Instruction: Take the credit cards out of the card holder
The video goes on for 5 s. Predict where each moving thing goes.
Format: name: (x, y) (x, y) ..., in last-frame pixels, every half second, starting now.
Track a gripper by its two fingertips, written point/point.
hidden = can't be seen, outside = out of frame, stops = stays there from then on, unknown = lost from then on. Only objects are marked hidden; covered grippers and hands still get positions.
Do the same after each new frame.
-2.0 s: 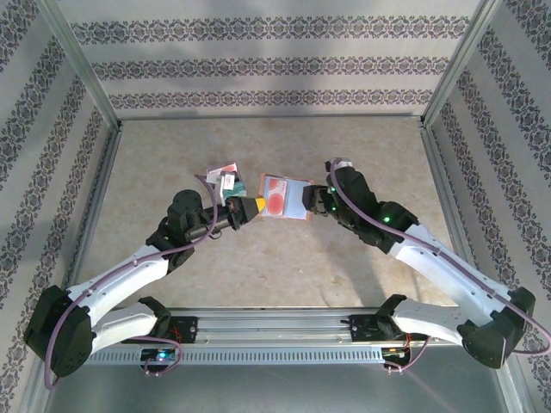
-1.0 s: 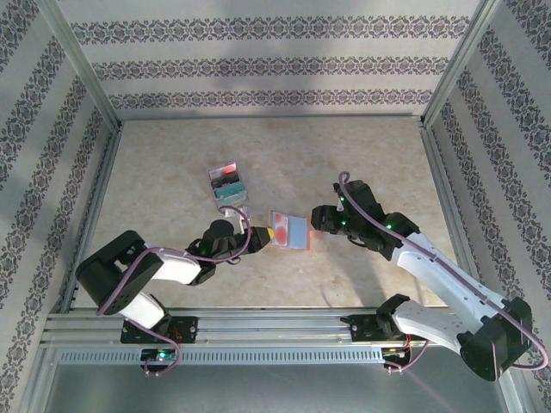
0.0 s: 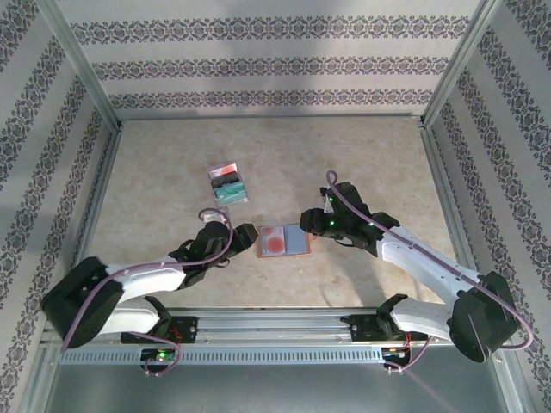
white card with red circles: (274, 241) (274, 241) (275, 241) (276, 241) (276, 241) (277, 241) (278, 240) (279, 240) (281, 239) (283, 238) (291, 235)
robot's left gripper: (247, 234)/(256, 228) (253, 233)/(263, 230) (265, 235)/(270, 234) (270, 235)/(274, 234) (269, 235)/(274, 234) (269, 237)/(272, 236) (270, 237)/(272, 236) (271, 236)/(273, 236) (270, 236)/(273, 236) (270, 236)/(272, 236) (266, 235)/(268, 235)
robot's right gripper: (302, 220)/(311, 221) (292, 227)/(297, 228) (287, 234)/(291, 236) (283, 234)/(286, 235) (282, 235)/(286, 236) (281, 237)/(285, 238) (281, 236)/(284, 237) (284, 234)/(285, 235) (288, 233)/(289, 234) (290, 233)/(291, 233) (299, 230)/(299, 230)

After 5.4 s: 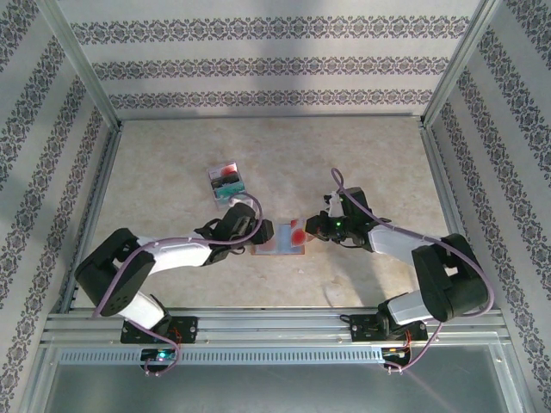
white card with red circles: (298, 233) (290, 231) (286, 232) (281, 234) (277, 227) (273, 206) (271, 199) (268, 201) (263, 208) (257, 217) (257, 220)
robot's left gripper: (262, 227)/(272, 226) (258, 197)/(275, 203) (262, 210)/(275, 218) (266, 225)/(273, 231) (271, 225)/(271, 225) (262, 205)/(262, 205) (260, 197)/(261, 197) (254, 196)/(260, 197) (249, 185)/(262, 195) (257, 194)/(264, 205) (256, 206)/(260, 213)
robot's right gripper: (304, 227)/(304, 227) (296, 224)/(296, 224) (283, 230)/(283, 230) (281, 231)/(281, 231) (284, 222)/(287, 220) (292, 214)/(300, 214) (277, 202)/(283, 202) (275, 200)/(275, 200) (271, 205)/(271, 205) (265, 217)/(265, 217) (265, 218)/(265, 218)

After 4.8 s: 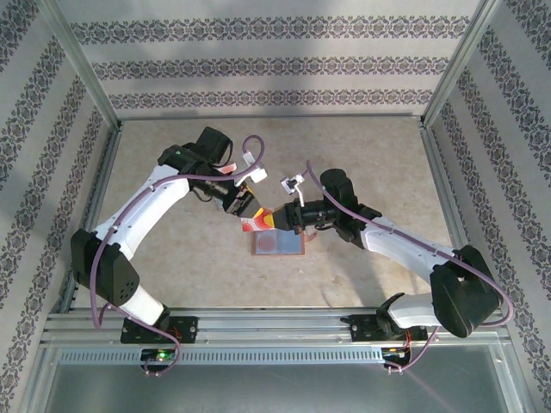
white card with red circles: (257, 220) (257, 220) (244, 196) (231, 172) (225, 164) (223, 167) stops
robot's left gripper: (257, 204)/(262, 212) (257, 210)/(258, 211) (246, 199)/(246, 200) (227, 163)/(228, 163) (224, 157)/(224, 158) (222, 158)/(222, 158) (222, 163)/(223, 164) (222, 168)/(222, 169) (221, 164)/(224, 171) (198, 129)/(221, 147) (161, 171)/(191, 166)
robot's right gripper: (265, 218)/(265, 218) (265, 218)/(265, 218) (274, 209)/(281, 202) (296, 197)/(317, 193) (314, 194)/(341, 195) (316, 191)/(343, 192) (317, 190)/(344, 192) (319, 188)/(346, 190) (318, 189)/(345, 191) (304, 200)/(326, 200) (274, 228)/(294, 224)

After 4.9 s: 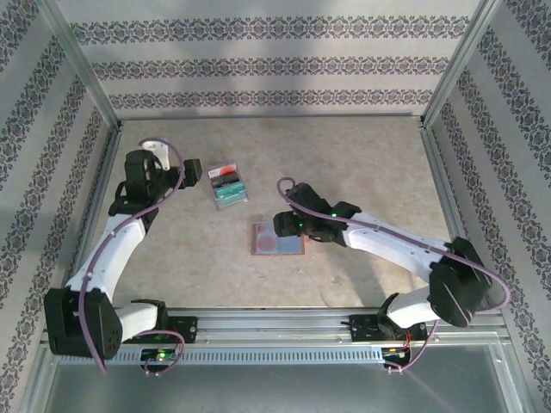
robot's left gripper: (165, 161)/(195, 160) (158, 203)/(185, 192) (159, 205)/(185, 192) (159, 206)/(185, 193) (159, 201)/(186, 190) (197, 210)/(227, 208) (237, 229)/(260, 233) (249, 236)/(258, 237) (256, 238)/(261, 237) (259, 238)/(261, 237) (260, 238)/(262, 238)
robot's right gripper: (280, 222)/(300, 219) (260, 239)/(279, 234) (259, 243)/(279, 238) (266, 240)/(276, 237) (284, 234)/(295, 231) (303, 236)/(312, 235) (310, 222)/(318, 222) (284, 223)/(292, 224) (275, 230)/(281, 231) (271, 234)/(277, 235) (273, 236)/(279, 237)

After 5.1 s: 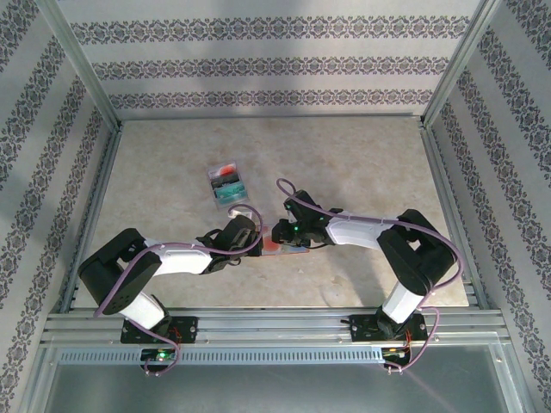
white card with red circles: (272, 239) (272, 239) (273, 239) (273, 238) (271, 237) (269, 236) (270, 236) (272, 235) (282, 236) (283, 232) (277, 231)
robot's left gripper: (260, 239)/(262, 238) (263, 232)/(264, 232) (264, 237)/(266, 237) (265, 237)/(266, 237) (264, 237)/(264, 237) (261, 237)/(263, 237) (259, 237)/(262, 237) (258, 237)/(261, 237) (254, 238)/(262, 238) (248, 220)/(265, 220) (254, 211)/(268, 217)
robot's right gripper: (274, 236)/(280, 237) (276, 234)/(282, 235) (276, 237)/(282, 238) (275, 235)/(280, 237) (272, 232)/(276, 234) (272, 231)/(274, 233) (274, 228)/(275, 230) (278, 230)/(278, 231) (289, 231)/(289, 231) (289, 225)/(290, 225) (284, 226)/(284, 226)

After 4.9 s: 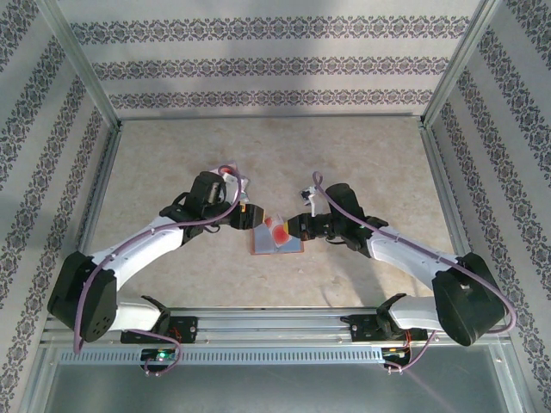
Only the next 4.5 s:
white card with red circles: (277, 231) (275, 232) (277, 229) (274, 214) (269, 201) (267, 197) (265, 202) (265, 212) (264, 223) (263, 227)
robot's left gripper: (250, 209)/(265, 213) (262, 220)/(272, 226) (269, 223)/(269, 223) (263, 210)/(263, 210) (259, 199)/(259, 199) (257, 198)/(257, 198) (249, 190)/(259, 193) (240, 187)/(260, 199) (253, 201)/(263, 212) (255, 216)/(261, 224)
robot's right gripper: (284, 225)/(285, 225) (281, 228)/(281, 228) (282, 222)/(283, 222) (285, 212)/(294, 211) (280, 207)/(286, 207) (271, 199)/(272, 199) (270, 202)/(270, 202) (270, 212)/(270, 212) (269, 224)/(269, 224) (268, 228)/(268, 228)

